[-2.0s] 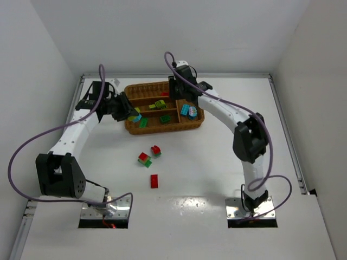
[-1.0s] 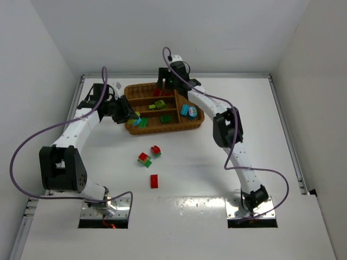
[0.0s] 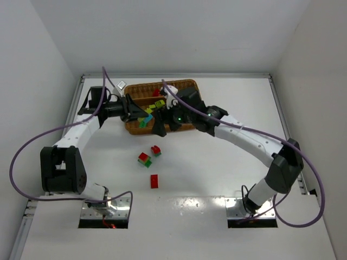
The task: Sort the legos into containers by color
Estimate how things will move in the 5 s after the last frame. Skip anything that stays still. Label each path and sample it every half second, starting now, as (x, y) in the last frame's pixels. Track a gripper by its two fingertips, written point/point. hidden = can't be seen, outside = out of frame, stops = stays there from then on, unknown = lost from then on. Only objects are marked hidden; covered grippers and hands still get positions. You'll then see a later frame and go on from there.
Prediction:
long lime brick: (145, 115) (143, 115) (143, 115) (141, 114) (139, 117) (141, 116) (147, 113) (148, 109) (145, 104) (144, 107) (144, 108)
small blue brick: (148, 118) hidden hidden hidden hidden (191, 101) (192, 103) stops
robot's left gripper: (145, 117)/(148, 114) (145, 116)/(148, 114) (145, 116)/(147, 114) (140, 114)/(143, 112) (135, 118)/(139, 115) (139, 120)/(144, 119) (148, 114)/(153, 113) (148, 103)/(154, 102) (140, 104)/(148, 103) (133, 103)/(147, 101) (112, 132)/(127, 128)
robot's right gripper: (152, 130)/(165, 122) (146, 125)/(156, 117) (145, 120)/(149, 117) (162, 131)/(167, 128) (186, 109)/(191, 109) (186, 102)/(195, 102) (198, 102)/(200, 102) (214, 120)/(215, 120) (219, 132)/(220, 132) (215, 136)/(217, 136) (162, 155)/(175, 147)

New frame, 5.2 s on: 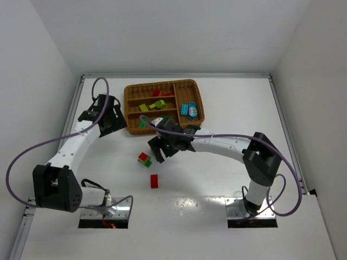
long red brick: (154, 181) (154, 181) (160, 178) (169, 172) (178, 168) (174, 169) (172, 169) (176, 163) (178, 123) hidden hidden
robot's left gripper: (108, 133)/(122, 127) (98, 131)/(112, 123) (96, 130)/(110, 122) (96, 129)/(110, 122) (98, 129)/(112, 121) (98, 129)/(112, 121) (97, 129)/(111, 121) (98, 129)/(111, 121) stops
robot's right gripper: (157, 159)/(170, 150) (154, 188)/(165, 175) (152, 186)/(162, 174) (163, 176)/(174, 167) (173, 171)/(188, 164) (165, 169)/(179, 164) (164, 170)/(179, 162) (174, 168)/(179, 166) (174, 119)/(180, 118) (167, 86)/(172, 86) (164, 82)/(171, 82)

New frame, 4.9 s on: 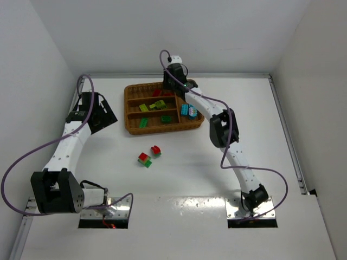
stepped red brick: (156, 149) (156, 149) (156, 149) (156, 149) (156, 149) hidden hidden (172, 110) (163, 117) (156, 121) (155, 119)
small green brick: (157, 153) (157, 153) (157, 153) hidden (157, 153) (158, 153) (161, 144) (173, 117) (165, 124) hidden hidden
robot's left gripper: (100, 128)/(114, 121) (99, 127)/(113, 120) (98, 125)/(113, 118) (102, 127)/(117, 121) (102, 127)/(117, 121) (102, 127)/(117, 121) (105, 127)/(119, 121) (143, 129)/(150, 130) (157, 130)/(158, 134) (159, 126)/(159, 130) (159, 127)/(159, 128)
robot's right gripper: (165, 82)/(170, 82) (163, 81)/(175, 81) (155, 140)/(170, 133) (154, 155)/(167, 147) (151, 150)/(160, 145) (153, 150)/(160, 146) (156, 144)/(161, 142) (172, 115)/(176, 114) (166, 119)/(168, 120) (157, 123)/(158, 123) (155, 120)/(157, 120)

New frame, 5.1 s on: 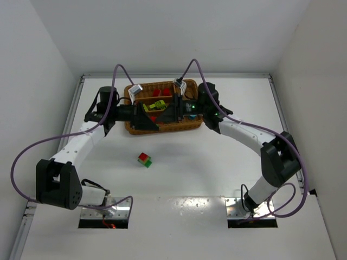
stepped red brick: (155, 119) (160, 118) (177, 122) (188, 126) (172, 112) (163, 100) (159, 96) (156, 93) stops
small green brick: hidden (153, 174) (124, 155) (102, 140) (102, 140) (102, 140) (102, 140) (102, 140) (104, 141) (107, 142) (107, 142)
robot's left gripper: (159, 127)/(159, 128) (162, 126)/(162, 128) (152, 116)/(152, 116) (123, 114)/(128, 112) (90, 126)/(103, 114) (93, 140)/(105, 128) (96, 139)/(108, 128) (97, 139)/(107, 129) (101, 141)/(104, 138) (99, 134)/(108, 126) (103, 147)/(113, 135)
robot's right gripper: (156, 120)/(157, 120) (161, 116)/(163, 117) (187, 111)/(191, 113) (188, 124)/(193, 126) (170, 109)/(175, 109) (163, 95)/(168, 95) (160, 90)/(169, 91) (159, 76)/(172, 78) (169, 74)/(182, 77) (178, 89)/(191, 91) (182, 97)/(196, 99)

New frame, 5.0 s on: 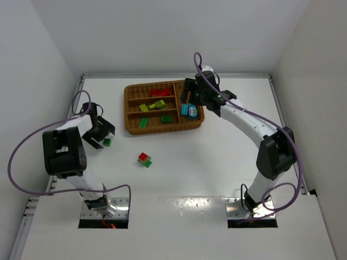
small green brick: (107, 142) (112, 138) (127, 122) (142, 117) hidden hidden hidden (144, 117) (144, 117) hidden hidden
square red brick: (143, 157) (143, 157) (143, 157) (143, 157) (143, 157) (143, 157) (143, 157) (143, 157) (142, 157) (148, 144) (160, 132)
small lime brick: (144, 159) (144, 159) (144, 159) (144, 159) (144, 159) (144, 159) (144, 159) (144, 159) (143, 160) (151, 146) (165, 133)
wide green brick: (145, 161) (145, 161) (145, 161) (145, 161) (145, 161) (145, 161) (145, 161) (145, 161) (144, 161) (152, 148) (168, 134)
small green brick: (147, 164) (147, 164) (147, 164) (147, 164) (147, 164) (147, 164) (147, 164) (147, 164) (147, 164) (156, 151) (171, 136)
robot's left gripper: (103, 147)/(113, 135) (107, 142)/(110, 137) (116, 121)/(121, 117) (131, 116)/(144, 108) (135, 123)/(152, 121) (143, 143)/(159, 148) (137, 149)/(149, 152) (137, 153)/(149, 155) (139, 156)/(147, 158) (148, 141)/(155, 142) (160, 129)/(165, 129)
robot's right gripper: (182, 98)/(196, 99) (184, 102)/(198, 103) (188, 106)/(202, 107) (194, 106)/(209, 108) (196, 113)/(212, 114) (197, 119)/(212, 120) (197, 119)/(212, 120) (197, 120)/(212, 121) (196, 121)/(211, 122) (192, 122)/(207, 122) (181, 130)/(191, 129)

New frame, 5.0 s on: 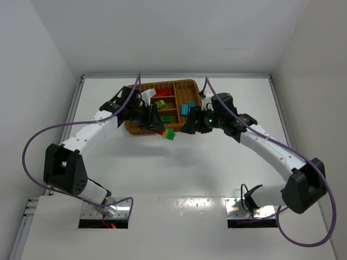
square red brick: (160, 131) (158, 128) (157, 129) (157, 129) (153, 126) (142, 125) (141, 125) (145, 126) (151, 127) stops
small lime brick: (165, 133) (164, 129) (163, 130) (162, 129) (158, 127) (147, 125) (146, 125) (150, 126) (157, 127) stops
wide green brick: (169, 134) (167, 129) (166, 130) (165, 129) (162, 127) (150, 125) (150, 125) (154, 126) (162, 127) stops
small green brick: (172, 136) (171, 131) (170, 132) (170, 131) (179, 135) (167, 119) (163, 115) stops
robot's left gripper: (160, 129)/(165, 129) (157, 126)/(163, 125) (157, 127)/(162, 126) (156, 128)/(162, 126) (152, 125)/(157, 124) (138, 124)/(144, 122) (136, 123)/(142, 121) (144, 125)/(149, 124) (153, 125)/(155, 124) stops
robot's right gripper: (181, 130)/(191, 129) (169, 139)/(177, 139) (167, 134)/(172, 135) (168, 133)/(169, 133) (182, 138)/(183, 138) (170, 118)/(172, 118) (158, 118)/(169, 119) (165, 118)/(173, 119) (163, 122)/(171, 123) (161, 127)/(164, 127) (160, 129)/(161, 129)

